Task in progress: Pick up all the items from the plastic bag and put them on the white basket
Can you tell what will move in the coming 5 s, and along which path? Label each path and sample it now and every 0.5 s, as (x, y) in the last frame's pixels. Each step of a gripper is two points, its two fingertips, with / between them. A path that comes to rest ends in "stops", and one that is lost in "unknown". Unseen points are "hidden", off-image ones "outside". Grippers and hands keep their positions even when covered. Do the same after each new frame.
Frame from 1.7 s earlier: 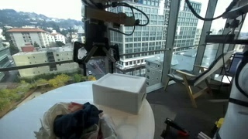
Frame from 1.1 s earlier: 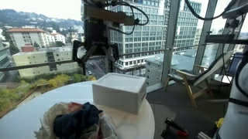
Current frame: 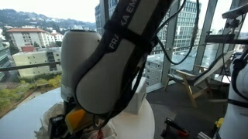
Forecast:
dark navy cloth: hidden hidden (75, 123) (77, 114) (89, 76) (112, 66) (129, 78) (128, 80) (127, 79) hidden hidden
gripper: (87, 127)/outside (83, 117)/(64, 130) (77, 137)/outside (73, 109)/(70, 111) (79, 57)/(76, 58) (107, 50)/(105, 51) (129, 75)/(125, 77) (117, 68)/(106, 72) (96, 83)/(79, 88) (83, 122)/(60, 132) outside

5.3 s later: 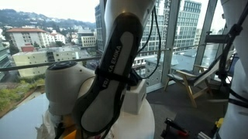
peach and grey cloth: hidden (85, 126) hidden hidden hidden (77, 114) (76, 72) (103, 61) (126, 71) stops
white and red plastic bag: (76, 124) (76, 124) (76, 124) (76, 124) (77, 124) (79, 120) stops
gripper: outside (80, 122)/(60, 136) (91, 124)/(74, 137) (96, 136)/outside (91, 133)/(87, 136) (83, 108)/(80, 109) (79, 64)/(76, 65) (105, 47)/(102, 48) (126, 65)/(124, 66) (118, 59)/(110, 61) (96, 67)/(79, 69)

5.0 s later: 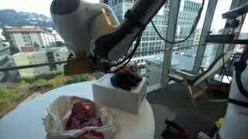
gripper: (96, 67)/(79, 69) (87, 103)/(67, 107) (89, 132)/outside (83, 120)/(65, 132) (88, 119)/(73, 130) (90, 123)/(82, 130) (91, 121)/(89, 122) (82, 105)/(80, 106) (79, 68)/(77, 68) (86, 93)/(84, 94) (92, 109)/(81, 115)

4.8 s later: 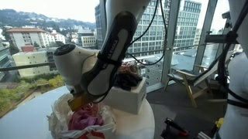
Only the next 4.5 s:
pink cloth: (85, 118) (85, 120) (86, 121) (86, 121) (86, 117) (86, 107) (87, 92) (95, 72) (110, 65) (115, 69)
gripper: (90, 104)/(83, 108) (91, 111)/(76, 118) (89, 113)/(77, 117) (86, 117)/(81, 118) (84, 108)/(82, 109) (87, 110)/(85, 110) (87, 88)/(85, 89) (92, 57)/(91, 57) (113, 52)/(112, 52) (119, 63)/(114, 65)

